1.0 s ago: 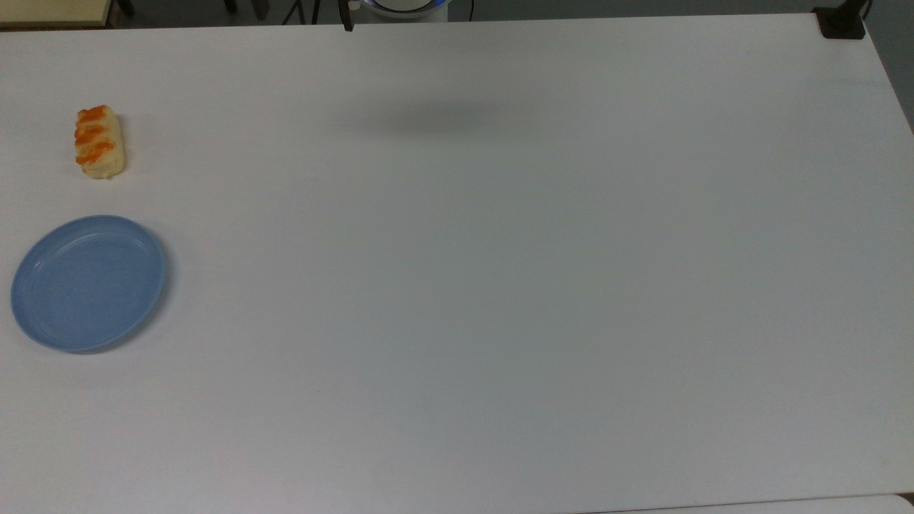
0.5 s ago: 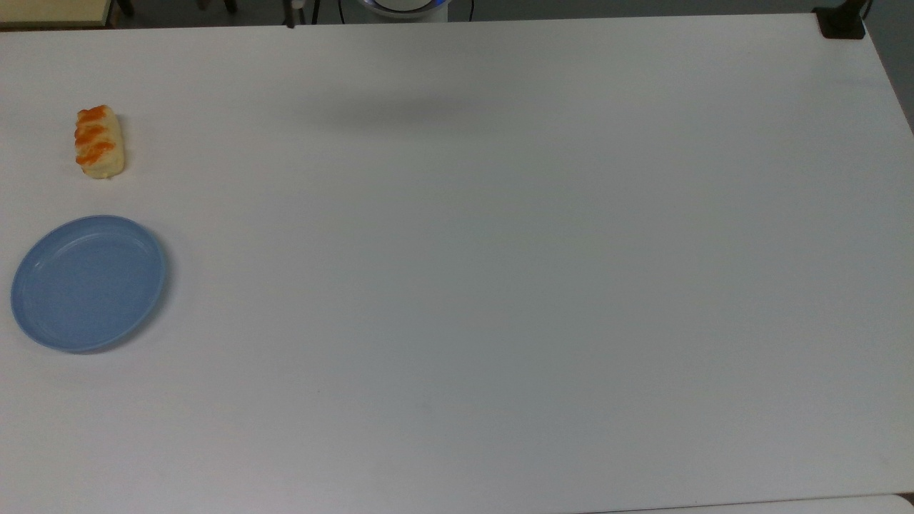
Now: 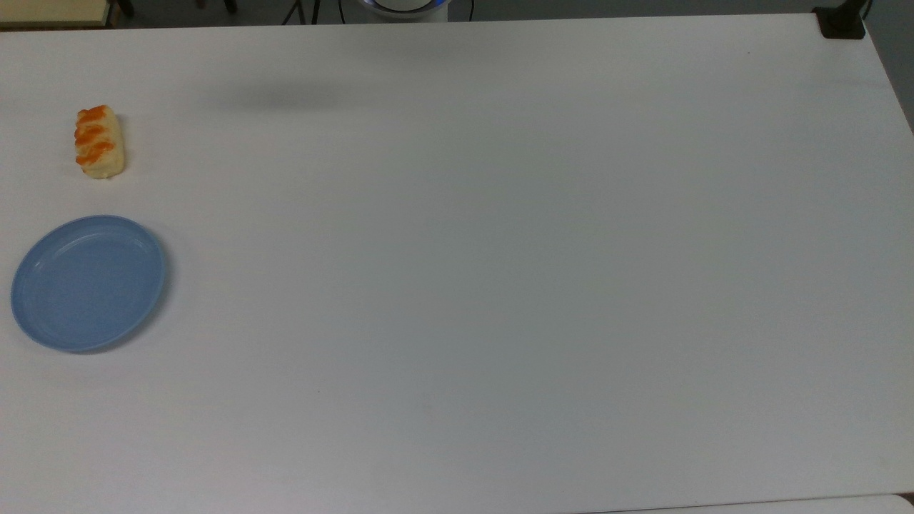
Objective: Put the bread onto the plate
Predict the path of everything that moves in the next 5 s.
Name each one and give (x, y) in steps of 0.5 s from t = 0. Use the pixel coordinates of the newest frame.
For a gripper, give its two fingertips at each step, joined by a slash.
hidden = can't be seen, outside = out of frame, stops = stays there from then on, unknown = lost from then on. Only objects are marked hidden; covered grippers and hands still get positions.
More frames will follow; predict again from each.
toasted bread: (100, 141) (100, 141) (100, 141) (100, 141) (99, 143) (92, 158) (95, 227) (88, 284) stops
gripper: outside/(197, 6) (45, 45)/(119, 46) (39, 111)/(104, 108) (65, 130)/(124, 128) (74, 141)/(120, 138) (78, 154)/(100, 154) (84, 221)/(107, 224) (73, 280)/(99, 288) (17, 251)/(78, 270) (46, 153)/(107, 169) (172, 66)/(236, 86)

